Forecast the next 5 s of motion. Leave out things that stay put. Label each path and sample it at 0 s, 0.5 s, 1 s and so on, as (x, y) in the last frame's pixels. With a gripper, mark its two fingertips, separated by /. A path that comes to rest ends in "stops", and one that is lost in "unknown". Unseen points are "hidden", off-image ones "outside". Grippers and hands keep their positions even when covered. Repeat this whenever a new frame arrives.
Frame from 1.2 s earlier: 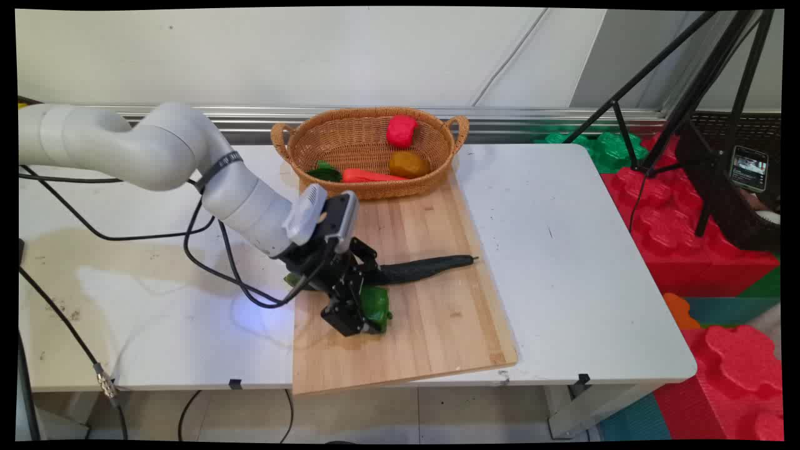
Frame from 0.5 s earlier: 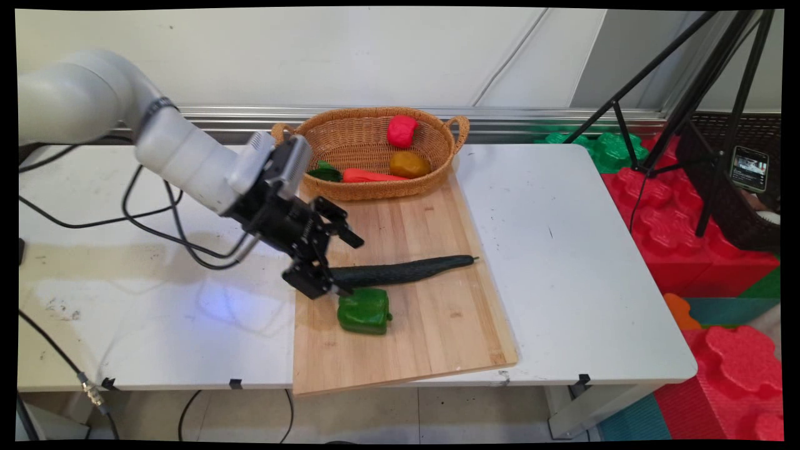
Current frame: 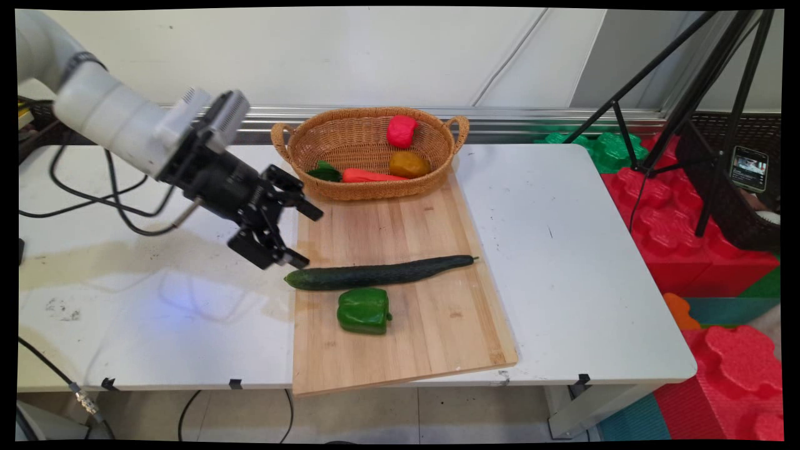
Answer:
yellow-brown potato: (409, 164) (409, 164) (409, 164) (409, 164) (409, 164) (409, 164) (409, 164) (409, 164) (410, 163) (412, 159) (403, 148)
black robot gripper: (306, 264)/(320, 216) (279, 241)/(294, 196) (279, 210)/(290, 168) (309, 169)/(308, 129) (345, 148)/(339, 112) (371, 152)/(366, 118) (391, 164)/(389, 130) (402, 173)/(401, 138) (411, 175)/(411, 144) (413, 170)/(412, 145) (402, 158)/(402, 134)

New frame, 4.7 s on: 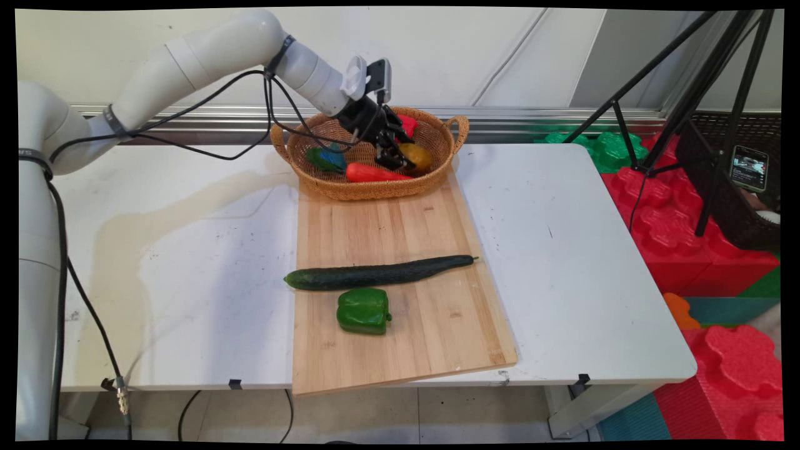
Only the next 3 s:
yellow-brown potato: (411, 157) (399, 143) (379, 137) (358, 144) (341, 182) (342, 218) (349, 234)
black robot gripper: (411, 167)/(411, 144) (397, 153)/(397, 128) (375, 147)/(376, 122) (352, 155)/(355, 128) (336, 194)/(341, 166) (337, 230)/(341, 202) (345, 245)/(348, 217)

